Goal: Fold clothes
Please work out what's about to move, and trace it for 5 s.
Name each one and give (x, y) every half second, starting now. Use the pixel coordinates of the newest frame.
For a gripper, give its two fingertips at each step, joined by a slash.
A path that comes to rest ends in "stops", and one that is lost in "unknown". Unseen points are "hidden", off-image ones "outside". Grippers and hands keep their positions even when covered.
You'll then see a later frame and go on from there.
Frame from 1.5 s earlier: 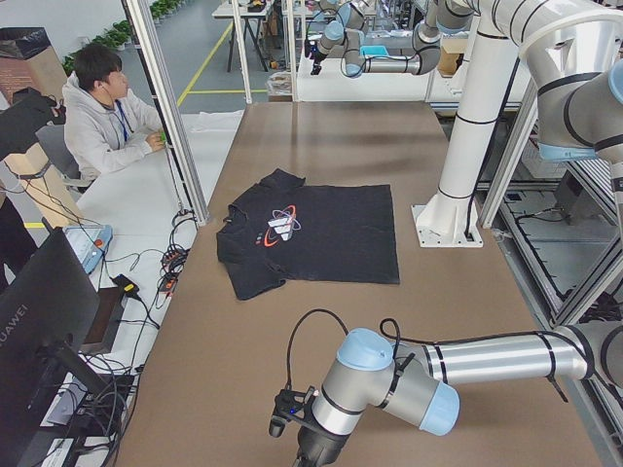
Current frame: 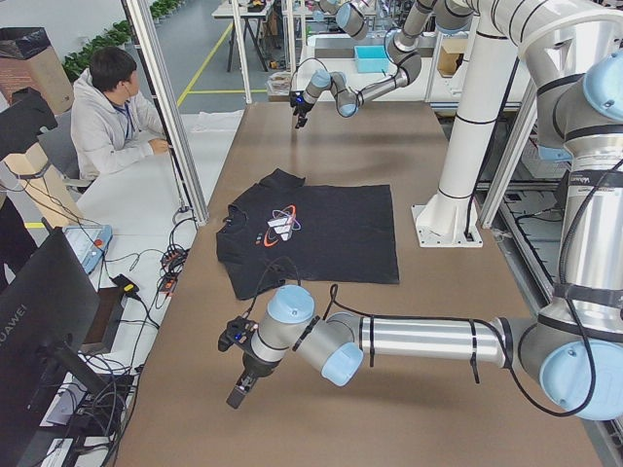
left gripper: (230, 403)/(236, 408) (235, 367)/(241, 371) (240, 330)/(246, 334) (242, 307)/(248, 309) (239, 302)/(244, 305) (237, 298)/(241, 300) (239, 287)/(242, 289) (252, 263)/(256, 265) (265, 240)/(269, 241) (272, 227)/(276, 229) (274, 227)/(278, 229)
right gripper: (296, 127)/(302, 127) (294, 138)/(300, 137) (293, 148)/(298, 147) (292, 154)/(297, 153) (292, 155)/(297, 154) (292, 155)/(297, 154) (292, 156)/(297, 155) (292, 157)/(297, 156) (293, 158)/(298, 157) (291, 160)/(296, 160) (287, 163)/(292, 163)

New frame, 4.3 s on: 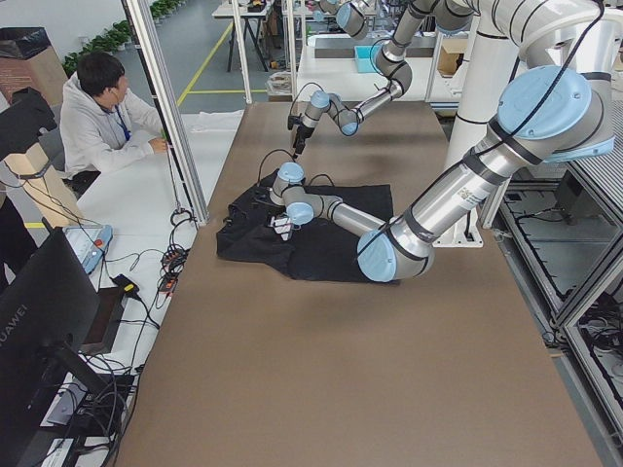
left gripper: (272, 227)/(275, 229) (273, 227)/(277, 229) (274, 227)/(278, 229) (275, 227)/(279, 229) (275, 227)/(279, 229) (269, 232)/(274, 234) (262, 237)/(269, 239) (261, 238)/(267, 241) (260, 238)/(267, 241) (266, 238)/(273, 241) (279, 238)/(285, 240)
right gripper: (293, 159)/(298, 158) (289, 162)/(294, 162) (285, 165)/(289, 165) (281, 167)/(285, 168) (277, 170)/(280, 171) (271, 168)/(274, 169) (265, 166)/(268, 168) (268, 177)/(271, 179) (273, 192)/(276, 194) (285, 194)/(289, 196) (305, 182)/(309, 183)

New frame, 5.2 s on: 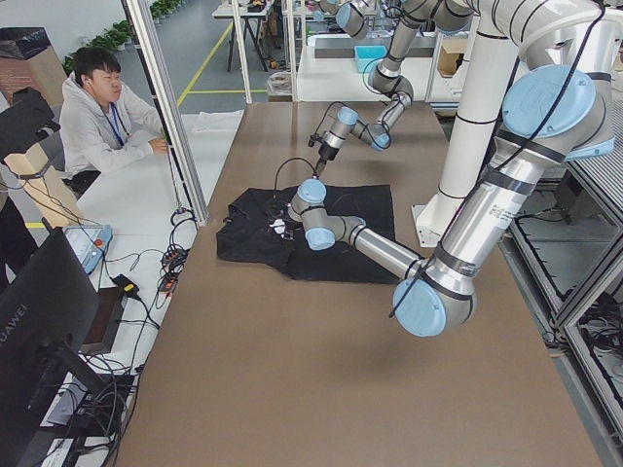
left gripper: (284, 237)/(291, 239) (326, 259)/(333, 262) (369, 281)/(375, 285) (395, 293)/(402, 298) (398, 290)/(404, 296) (400, 287)/(406, 294) (398, 283)/(403, 288) (396, 280)/(400, 283) stops
right gripper: (313, 177)/(318, 178) (339, 179)/(344, 179) (364, 180)/(370, 180) (380, 181)/(385, 181) (380, 180)/(385, 180) (380, 179)/(385, 179) (380, 179)/(385, 179) (380, 178)/(385, 178) (381, 180)/(386, 180) (384, 184)/(387, 184) (385, 185)/(388, 185)

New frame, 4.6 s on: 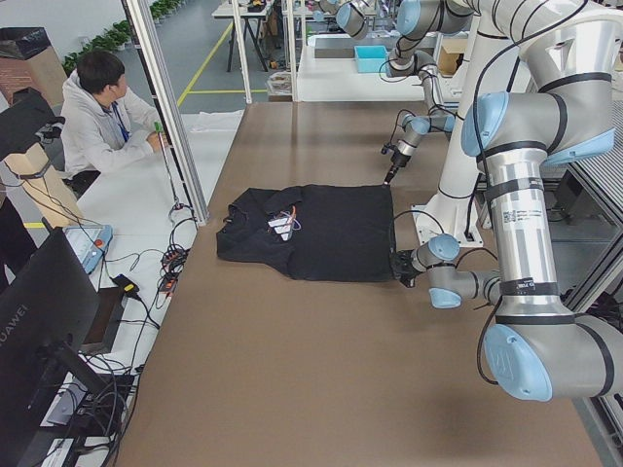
black printed T-shirt: (311, 232) (311, 232) (310, 231) (303, 229) (297, 226) (298, 222) (306, 224) (316, 227) (326, 231) (323, 232) (314, 232)
left gripper: (395, 278)/(399, 281) (395, 276)/(399, 279) (392, 272)/(396, 275) (375, 249)/(379, 251) (362, 229)/(367, 229) (369, 214)/(373, 214) (368, 212)/(372, 212) (367, 212)/(370, 212) (365, 213)/(369, 213) (331, 220)/(335, 220) (284, 231)/(288, 231)
right gripper: (385, 185)/(387, 185) (386, 185)/(388, 185) (385, 183)/(388, 183) (371, 165)/(374, 166) (362, 150)/(365, 151) (373, 146)/(375, 147) (376, 148)/(378, 149) (376, 152)/(379, 153) (377, 156)/(380, 157) (359, 157)/(362, 158) (333, 157)/(336, 158)

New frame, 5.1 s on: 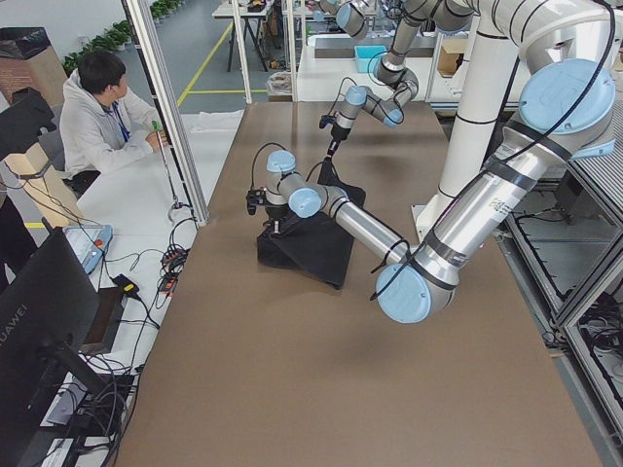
black printed T-shirt: (312, 232) (311, 233) (309, 235) (308, 236) (308, 236) (308, 236) (308, 236) (308, 236) (299, 235) (289, 234) (281, 233)
green-handled reacher tool: (167, 170) (167, 170) (167, 170) (167, 170) (165, 171) (162, 172) (157, 173) (145, 175) stops
left gripper: (274, 233)/(278, 233) (280, 243)/(284, 243) (285, 253)/(290, 254) (290, 264)/(295, 265) (303, 274)/(309, 276) (317, 285)/(322, 286) (326, 291)/(331, 293) (325, 288)/(329, 289) (289, 279)/(293, 280) (248, 268)/(252, 270) (218, 263)/(222, 265)
right gripper: (328, 157)/(331, 158) (324, 160)/(327, 160) (319, 163)/(323, 163) (315, 166)/(320, 166) (316, 168)/(321, 168) stops

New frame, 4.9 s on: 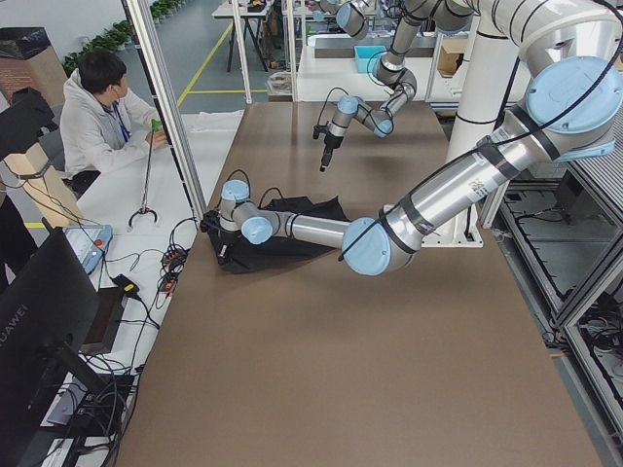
black printed T-shirt: (281, 233) (282, 235) (282, 237) (282, 237) (282, 237) (285, 236) (289, 235) (293, 234) (301, 232) (306, 231) (306, 231)
left gripper: (219, 261)/(223, 263) (215, 268)/(219, 270) (211, 275)/(215, 277) (209, 277)/(213, 280) (209, 277)/(213, 280) (210, 278)/(214, 281) (210, 279)/(215, 283) (210, 281)/(217, 285) (211, 282)/(218, 286) (214, 282)/(221, 286) (218, 283)/(225, 287)
right gripper: (320, 170)/(325, 170) (312, 176)/(319, 175) (303, 183)/(313, 180) (301, 189)/(311, 187) (303, 196)/(312, 196) (310, 198)/(318, 199) (319, 199)/(325, 199) (328, 199)/(332, 199) (337, 198)/(341, 199) (342, 198)/(347, 199) (340, 200)/(347, 201)

